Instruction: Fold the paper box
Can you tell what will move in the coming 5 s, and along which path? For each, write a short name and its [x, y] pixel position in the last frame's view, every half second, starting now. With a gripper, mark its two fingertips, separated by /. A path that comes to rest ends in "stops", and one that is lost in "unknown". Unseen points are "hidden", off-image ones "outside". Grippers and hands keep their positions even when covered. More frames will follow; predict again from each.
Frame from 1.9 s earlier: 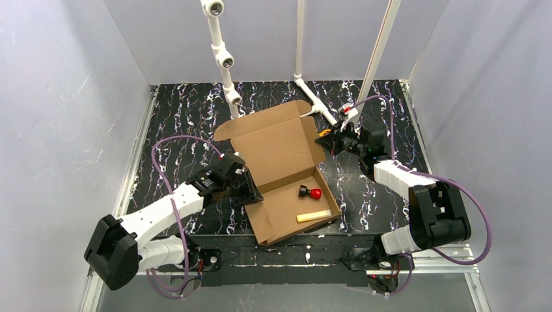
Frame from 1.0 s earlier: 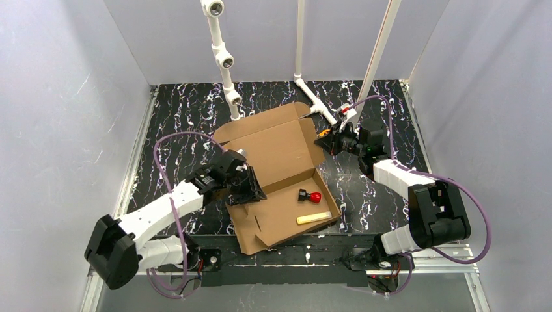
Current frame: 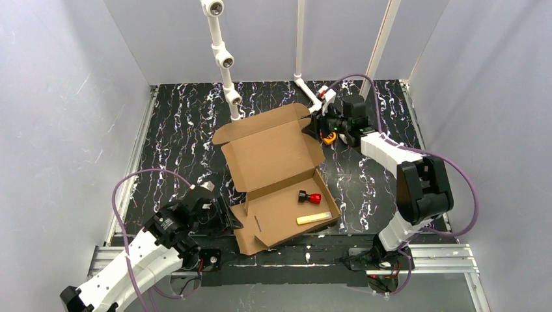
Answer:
brown cardboard box: [279, 174] [290, 176] [293, 172] [296, 168] [299, 164] [305, 164] [299, 159] [295, 158] stops
red and black knob: [310, 197] [324, 198] [322, 199] [320, 201] [317, 202] hidden hidden hidden hidden hidden [318, 172]
yellow stick: [314, 218] [329, 219] [326, 216] [323, 212] [319, 209] hidden hidden hidden hidden [323, 196] [323, 196]
robot's left gripper: [231, 231]/[242, 225] [244, 223]/[244, 222] [245, 202]/[246, 201] [247, 178]/[248, 178] [252, 173]/[253, 173] [259, 173]/[260, 173] [266, 172]/[267, 171] [262, 185]/[271, 180] [238, 186]/[247, 181] [238, 211]/[242, 208] [245, 202]/[249, 199]
robot's right gripper: [303, 129]/[308, 124] [318, 128]/[318, 128] [327, 121]/[327, 121] [327, 124]/[337, 119] [331, 155]/[345, 136] [300, 226]/[290, 204] [292, 212]/[291, 209] [293, 208]/[293, 208] [293, 206]/[293, 206] [292, 206]/[292, 206] [278, 193]/[278, 179]

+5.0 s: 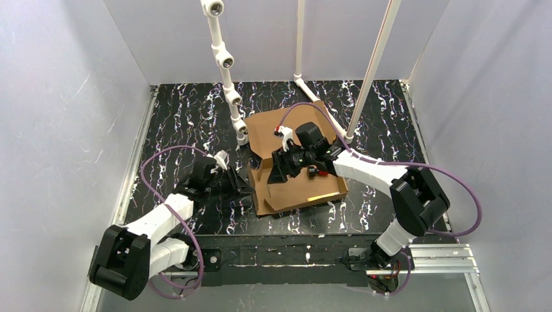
red and black knob: [318, 172] [319, 175] [320, 176] [315, 172] [313, 167] [314, 163] [316, 162] [317, 161] [321, 170] [323, 181] [321, 185]
yellow stick: [323, 196] [323, 196] [323, 196] [313, 192] [311, 191] [313, 190] [313, 191] [314, 192] [310, 196] [305, 200] [303, 199]
robot's left gripper: [251, 192]/[254, 190] [252, 192]/[256, 190] [256, 194]/[259, 191] [255, 192]/[260, 188] [250, 195]/[260, 188] [264, 190]/[271, 186] [265, 186]/[269, 184] [265, 185]/[266, 185] [258, 183]/[264, 184] [256, 178]/[265, 179] [259, 176]/[260, 177]
robot's right gripper: [267, 181]/[276, 175] [258, 179]/[265, 178] [254, 177]/[258, 176] [259, 175]/[259, 175] [267, 171]/[267, 171] [272, 168]/[272, 168] [275, 167]/[282, 164] [294, 184]/[298, 171] [298, 189]/[301, 175] [303, 182]/[306, 168] [302, 182]/[306, 169]

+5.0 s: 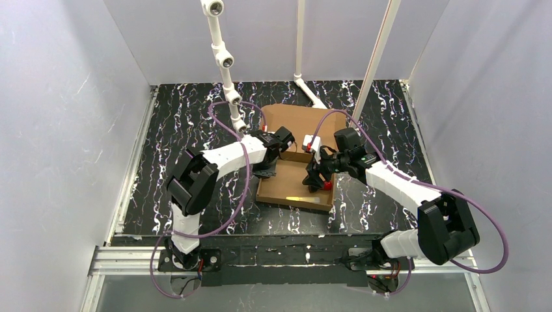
red and black knob: [321, 185] [320, 181] [320, 178] [319, 174] [319, 173] [320, 177] [329, 183] [337, 190] [338, 198] [338, 204] [331, 208]
yellow stick: [303, 199] [303, 199] [303, 199] [304, 199] [304, 199] [306, 199] [315, 202] [323, 205] [325, 212] [324, 215] [315, 218]
robot's left gripper: [259, 177]/[260, 177] [254, 175]/[262, 177] [250, 173]/[268, 176] [233, 185]/[256, 184] [230, 192]/[250, 191] [230, 193]/[251, 191] [233, 185]/[253, 182] [245, 155]/[262, 152] [258, 142]/[262, 141] stops
robot's right gripper: [302, 182]/[306, 169] [303, 181]/[306, 169] [312, 175]/[315, 161] [337, 148]/[352, 140] [340, 140]/[349, 142] [339, 134]/[339, 134] [339, 133]/[339, 133] [348, 133]/[348, 133] [345, 137]/[345, 137] [341, 137]/[349, 133] [337, 168]/[338, 159]

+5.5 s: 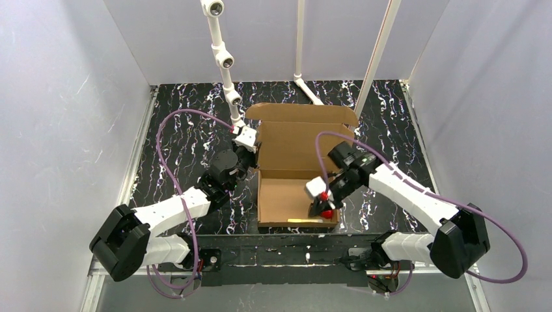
red and black knob: [323, 211] hidden hidden hidden hidden [324, 166] hidden hidden [326, 165] stops
yellow stick: [305, 221] hidden hidden hidden hidden hidden [323, 182] stops
robot's left gripper: [259, 140]/[260, 140] [255, 138]/[256, 139] [253, 149]/[254, 149] [258, 159]/[261, 161] [263, 173]/[270, 179] [264, 182]/[272, 194] [274, 187]/[280, 200] [258, 186]/[272, 203] [257, 181]/[272, 203] [262, 177]/[277, 199] [260, 173]/[278, 192]
robot's right gripper: [310, 215]/[310, 215] [311, 236]/[311, 236] [310, 202]/[310, 202] [311, 196]/[311, 196] [318, 193]/[318, 192] [326, 198]/[326, 190] [342, 187]/[344, 178] [334, 176]/[337, 166] [328, 150]/[331, 138] [333, 136]/[338, 116] [325, 133]/[322, 110]

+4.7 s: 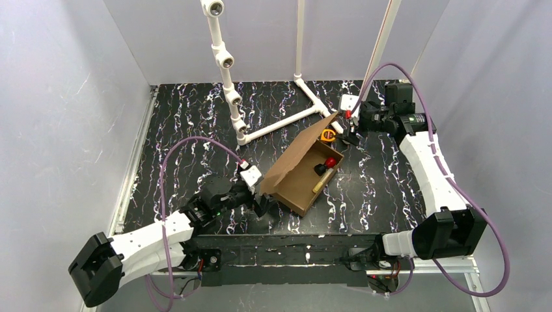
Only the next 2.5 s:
brown cardboard box: [302, 168] [302, 168] [302, 168] [296, 163] [291, 159] [291, 159]
red and black knob: [325, 165] [325, 165] [324, 165] [318, 169] [314, 172] [315, 173]
yellow stick: [323, 181] [323, 181] [322, 181] [310, 181] [302, 181] [302, 182]
robot's left gripper: [262, 177]/[277, 198] [260, 172]/[277, 192] [258, 169]/[275, 183] [250, 154]/[270, 166] [237, 150]/[263, 159] [218, 161]/[233, 160]
robot's right gripper: [334, 135]/[338, 114] [324, 131]/[321, 108] [314, 116]/[310, 94] [308, 120]/[307, 118] [307, 122]/[307, 122] [308, 124]/[308, 124]

